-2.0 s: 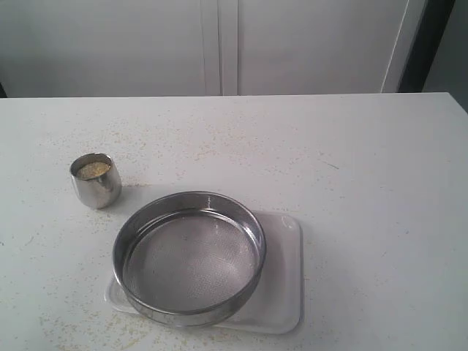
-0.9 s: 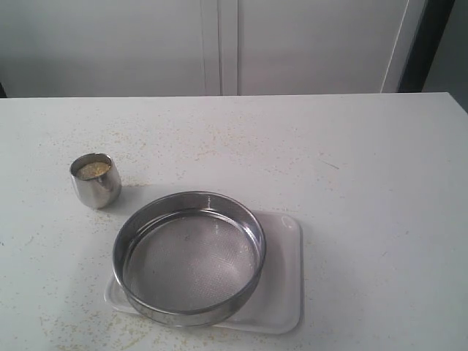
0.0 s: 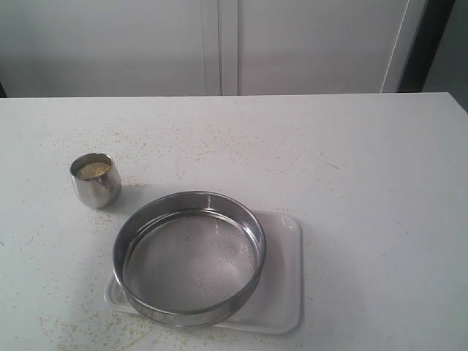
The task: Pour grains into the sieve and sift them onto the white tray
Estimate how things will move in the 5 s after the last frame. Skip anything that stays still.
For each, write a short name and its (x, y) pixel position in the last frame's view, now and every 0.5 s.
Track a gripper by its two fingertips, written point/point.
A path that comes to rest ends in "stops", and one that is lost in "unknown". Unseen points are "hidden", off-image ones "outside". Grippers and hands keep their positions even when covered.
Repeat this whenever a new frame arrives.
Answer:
small steel cup: (96, 181) (96, 181) (96, 181) (96, 181) (96, 181) (96, 181) (97, 181) (97, 181) (94, 174) (81, 140) (73, 127)
yellow and white grains: (94, 174) (94, 174) (94, 174) (94, 174) (94, 174) (94, 174) (95, 174) (95, 174) (92, 167) (79, 133) (71, 118)
robot's left gripper: outside outside/(39, 100) (38, 101)/(96, 106) (72, 128)/(122, 135) (83, 164)/(129, 171) (89, 162)/(131, 169) (92, 164)/(133, 173) (92, 169)/(129, 177) (91, 161)/(128, 172) (75, 125)/(117, 139) (57, 105)/(103, 123)

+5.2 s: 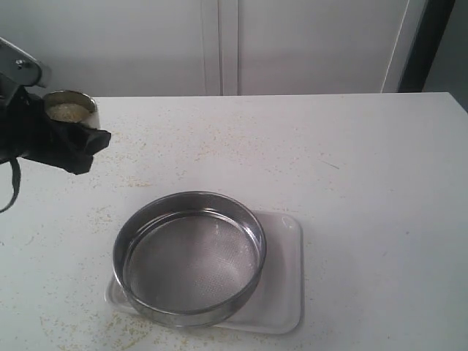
small steel cup: (72, 127) (105, 152) (118, 167) (131, 182) (144, 197) (143, 198) (138, 197) (140, 199) (144, 203) (147, 204) (148, 203)
yellow and white grains: (69, 118) (108, 145) (125, 164) (141, 183) (157, 202) (155, 206) hidden hidden (152, 213) (163, 225) (175, 243)
robot's left gripper: (67, 111)/(114, 134) (101, 134)/(147, 165) (111, 144)/(155, 181) (130, 162)/(168, 205) (148, 171)/(174, 222) (151, 169)/(170, 223) (146, 166)/(160, 222) (157, 171)/(167, 229) (153, 169)/(159, 228) (162, 172)/(163, 232) (163, 172)/(160, 232)

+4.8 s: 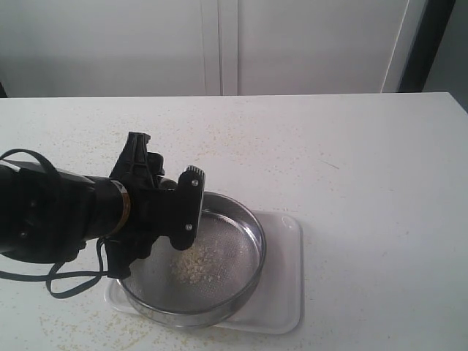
small steel cup: (147, 204) (149, 199) (152, 191) (153, 190) (153, 189) (153, 187) (154, 185) (153, 181) (150, 175) (152, 168) (154, 162)
yellow and white grains: (172, 238) (179, 247) (185, 253) (189, 257) (190, 258) (191, 260) (190, 261) (189, 261) (187, 260) (185, 259) (183, 257)
robot's left gripper: (161, 172)/(161, 232) (165, 171)/(159, 231) (169, 161)/(163, 221) (173, 162)/(158, 220) (173, 162)/(158, 220) (176, 163)/(155, 219) (178, 160)/(155, 215) (181, 156)/(156, 208) (175, 153)/(149, 205) (180, 148)/(147, 195) (189, 142)/(149, 181)

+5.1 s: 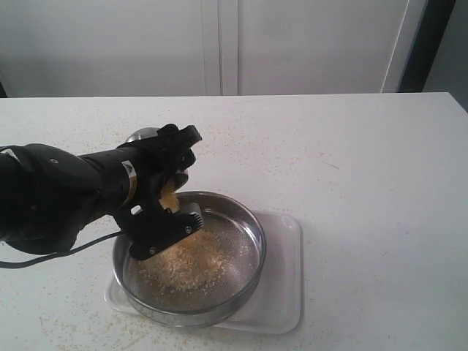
small steel cup: (155, 161) (159, 160) (156, 155) (161, 150) (160, 143) (151, 133) (147, 126) (147, 117) (157, 94) (137, 65) (154, 99)
robot's left gripper: (191, 143)/(149, 181) (189, 141)/(141, 172) (192, 140)/(141, 168) (196, 136)/(150, 171) (208, 141)/(160, 171) (171, 105)/(158, 162) (129, 103)/(160, 153) (140, 102)/(176, 141) (162, 81)/(201, 111) (138, 54)/(180, 62) (149, 91)/(188, 98)

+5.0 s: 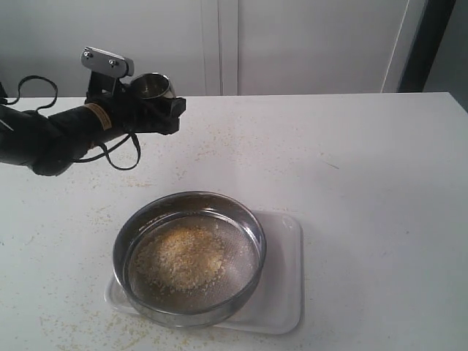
small steel cup: (154, 99) (175, 137) (177, 148) (176, 153) stops
robot's left gripper: (149, 91)/(188, 98) (173, 129)/(207, 138) (174, 147)/(207, 157) (173, 132)/(212, 146) (173, 112)/(212, 132) (177, 82)/(197, 95) (126, 73)/(129, 74) (8, 119)/(11, 121) outside outside outside

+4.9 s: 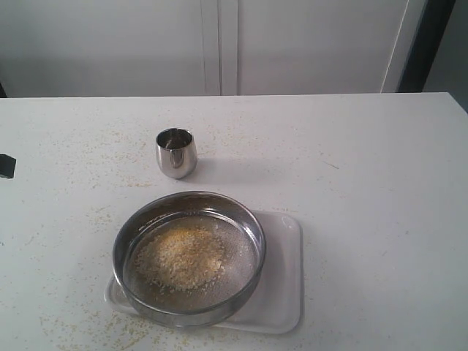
robot's right gripper: outside outside outside outside outside (454, 215)/(455, 215) (362, 238)/(363, 238) (285, 220)/(285, 220) (269, 205)/(269, 205) (243, 202)/(266, 192) (241, 217)/(272, 202)

